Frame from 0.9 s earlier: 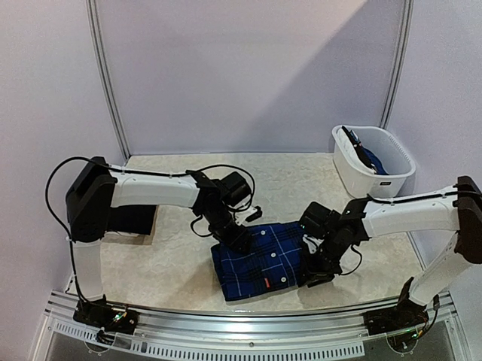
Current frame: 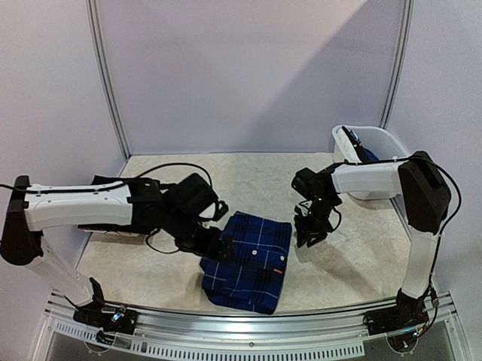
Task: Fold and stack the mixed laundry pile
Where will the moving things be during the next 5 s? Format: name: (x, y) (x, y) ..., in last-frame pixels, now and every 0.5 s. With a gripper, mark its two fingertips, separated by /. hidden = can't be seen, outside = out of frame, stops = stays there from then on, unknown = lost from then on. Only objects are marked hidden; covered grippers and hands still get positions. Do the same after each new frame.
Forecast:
blue plaid shirt: (248, 262) (248, 262) (248, 262) (248, 261) (228, 250) (203, 236) (177, 214) (158, 188) (140, 174) (127, 183) (126, 192)
robot's left gripper: (207, 252)/(234, 259) (197, 241)/(223, 241) (207, 247)/(228, 245) (219, 249)/(227, 248) (221, 239)/(222, 239) (192, 218)/(193, 218) (168, 191)/(168, 191) (150, 166)/(150, 166) (128, 154)/(128, 154) (116, 164)/(116, 164) (115, 171)/(115, 171)
robot's right gripper: (299, 246)/(308, 246) (307, 250)/(316, 250) (304, 248)/(313, 250) (303, 249)/(312, 250) (305, 251)/(314, 253) (306, 252)/(315, 253) (306, 251)/(315, 253) (307, 252)/(316, 254) (309, 256)/(318, 257) (310, 261)/(319, 262) (310, 264)/(319, 264)

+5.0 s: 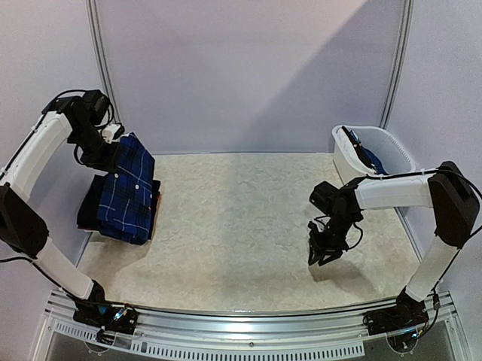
blue plaid shirt: (127, 191) (123, 199) (119, 201) stops
robot's left gripper: (115, 171)/(116, 171) (110, 182)/(110, 182) (99, 185)/(100, 185) (99, 186)/(100, 187) (79, 167)/(98, 174) (106, 170)/(122, 174) (123, 208)/(132, 212) (112, 203)/(124, 209) (93, 176)/(122, 180) (86, 178)/(114, 170) (93, 190)/(117, 181)
robot's right gripper: (310, 264)/(319, 264) (309, 266)/(318, 267) (309, 268)/(318, 268) (308, 268)/(317, 268) (306, 265)/(315, 265) (303, 259)/(312, 260) (302, 261)/(311, 262) (303, 256)/(313, 257) (293, 207)/(303, 209) (301, 174)/(324, 177) (333, 132)/(356, 145)

